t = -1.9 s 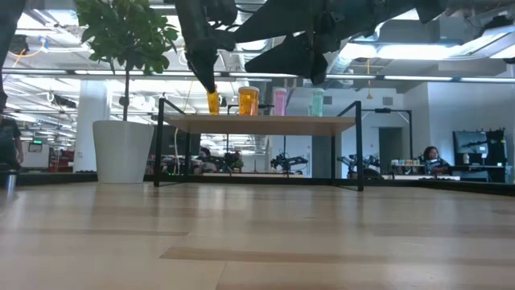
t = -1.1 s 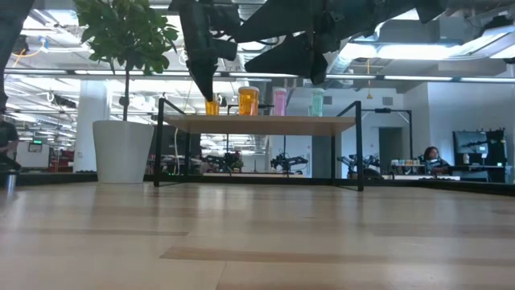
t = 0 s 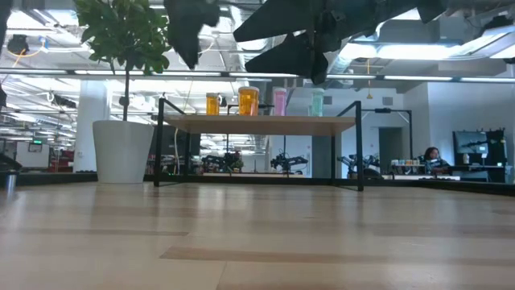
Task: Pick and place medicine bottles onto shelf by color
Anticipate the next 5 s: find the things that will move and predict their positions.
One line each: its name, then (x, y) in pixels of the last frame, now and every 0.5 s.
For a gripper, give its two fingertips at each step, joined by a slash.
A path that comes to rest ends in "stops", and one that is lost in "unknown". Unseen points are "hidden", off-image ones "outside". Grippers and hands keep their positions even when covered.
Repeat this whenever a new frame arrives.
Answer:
robot's left gripper: (191, 69)/(193, 65) (139, 49)/(140, 38) (49, 110)/(46, 97) outside outside outside outside outside outside outside outside

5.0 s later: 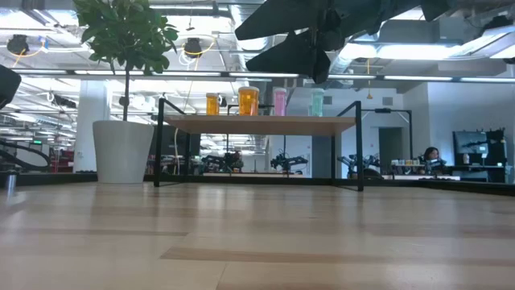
small orange medicine bottle: hidden hidden hidden hidden hidden hidden hidden hidden hidden (114, 111) (167, 78)
robot's left gripper: outside outside outside outside outside outside outside outside outside (105, 130)/(111, 121) (167, 61)/(174, 57)

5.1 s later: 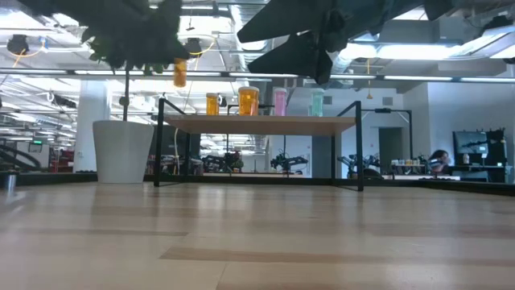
small orange medicine bottle: (180, 70) (208, 89) (210, 99) stops
robot's left gripper: (180, 61)/(187, 58) (209, 79)/(215, 78) (211, 88)/(217, 87) (210, 93)/(216, 92) (209, 96)/(218, 95) (209, 93)/(220, 91) (196, 66)/(206, 61) outside outside outside outside
robot's right gripper: (238, 39)/(250, 71) (239, 41)/(251, 72) (239, 41)/(251, 72) (239, 41)/(251, 72) (239, 41)/(251, 72) (239, 41)/(251, 72) (240, 43)/(251, 73) outside outside outside (419, 16)/(419, 16)

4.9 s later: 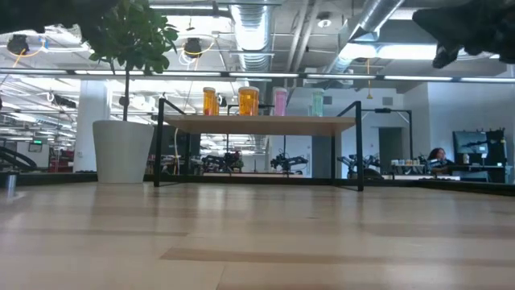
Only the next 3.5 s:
robot's left gripper: outside (129, 29)/(129, 29) (126, 42)/(126, 42) (129, 62)/(129, 62) stops
robot's right gripper: (416, 13)/(416, 13) (422, 26)/(422, 26) (420, 45)/(419, 46) (421, 59)/(417, 62) stops

